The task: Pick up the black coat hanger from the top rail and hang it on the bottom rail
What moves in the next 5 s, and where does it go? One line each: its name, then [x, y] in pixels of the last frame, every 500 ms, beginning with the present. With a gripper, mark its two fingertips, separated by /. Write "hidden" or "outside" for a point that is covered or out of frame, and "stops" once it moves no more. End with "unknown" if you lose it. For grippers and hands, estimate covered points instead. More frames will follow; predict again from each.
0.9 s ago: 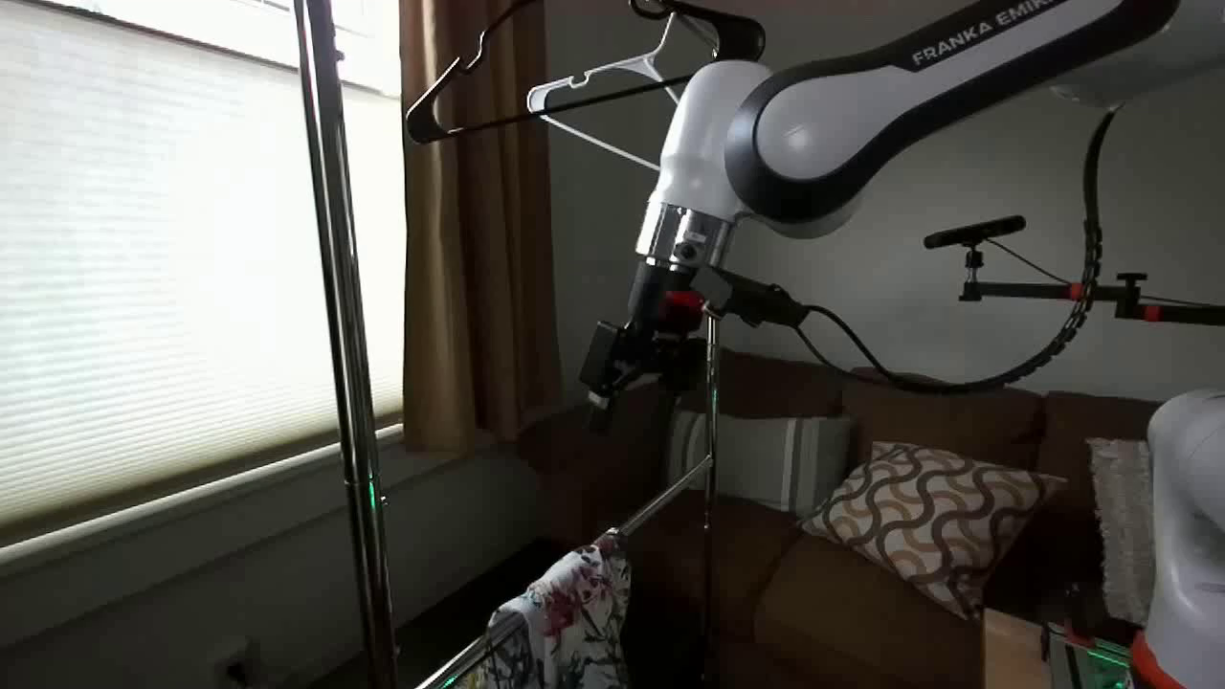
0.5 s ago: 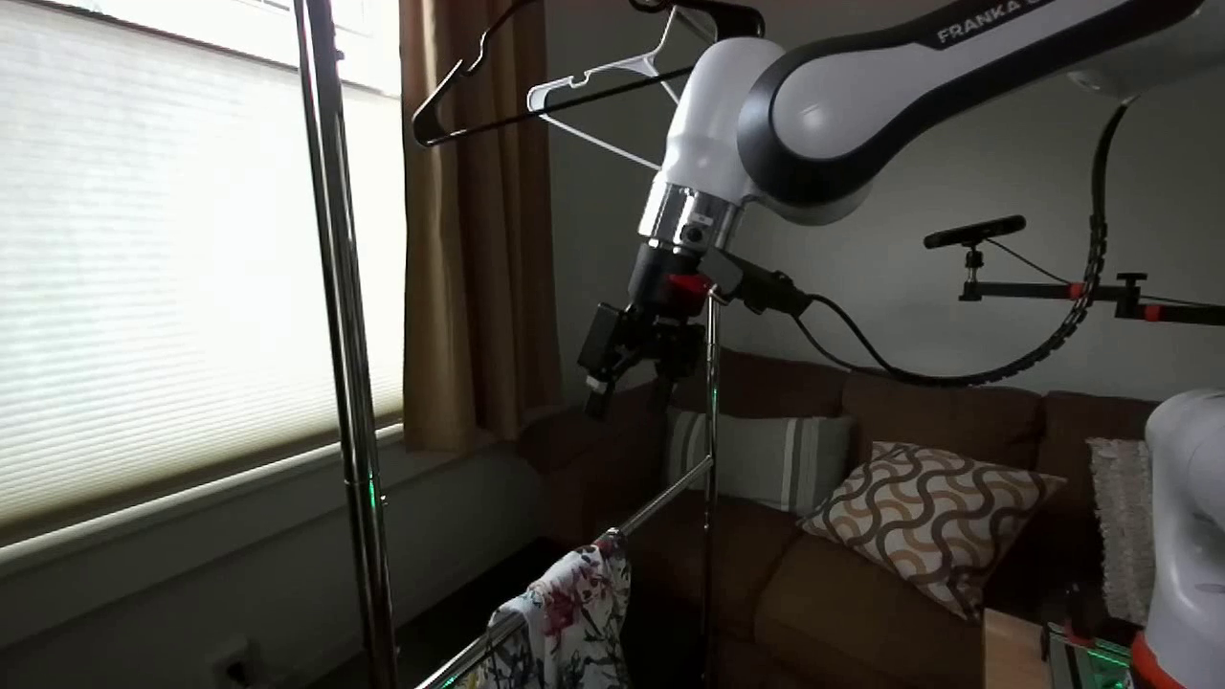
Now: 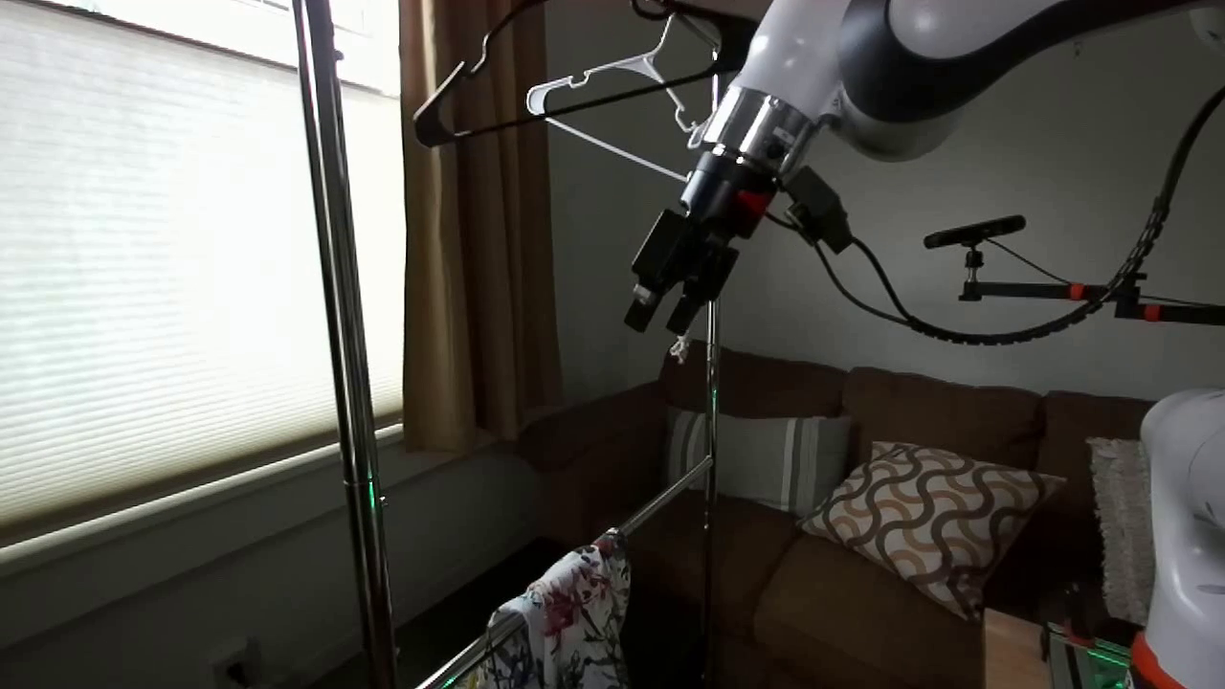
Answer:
black coat hanger: [584, 59] [528, 50] [565, 56] [526, 50] [548, 54] [570, 57] [579, 55] [567, 43] [568, 7] [598, 54] [670, 240]
gripper: [671, 334]/[634, 332] [700, 298]/[669, 291] [713, 234]/[701, 225] [712, 167]/[695, 134] [702, 54]/outside [676, 73]/[655, 28] [669, 80]/[653, 66] [674, 76]/[671, 75] [688, 36]/[686, 33] [717, 90]/[715, 88] [760, 251]/[759, 252]

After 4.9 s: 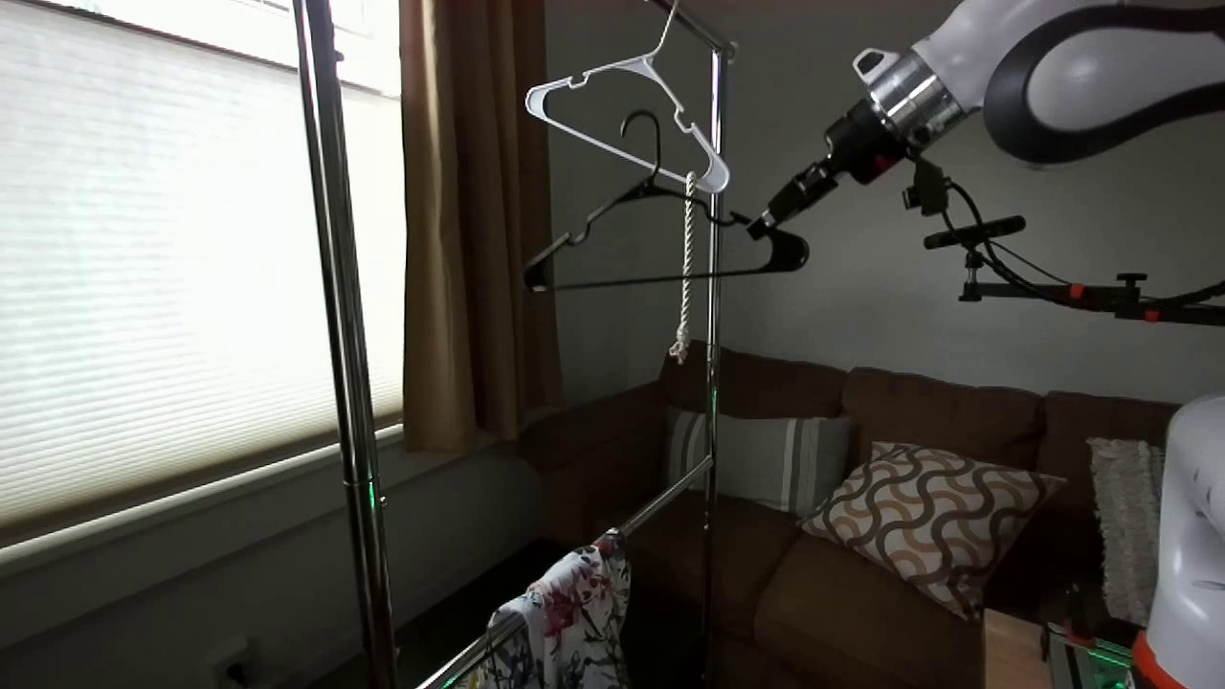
black coat hanger: [660, 226] [732, 332] [792, 357] [846, 379] [820, 430] [796, 479] [788, 485] [780, 490] [768, 503] [755, 517] [744, 520]
gripper: [752, 236]/[750, 237] [811, 313]/[809, 315] [824, 311]/[822, 313] [914, 329]/[913, 333] [925, 377]/[927, 380] [849, 421]/[849, 423] [831, 418]/[830, 421] [818, 437]/[817, 439] [813, 451]/[812, 454] [801, 466]/[800, 469] [783, 467]/[782, 470]

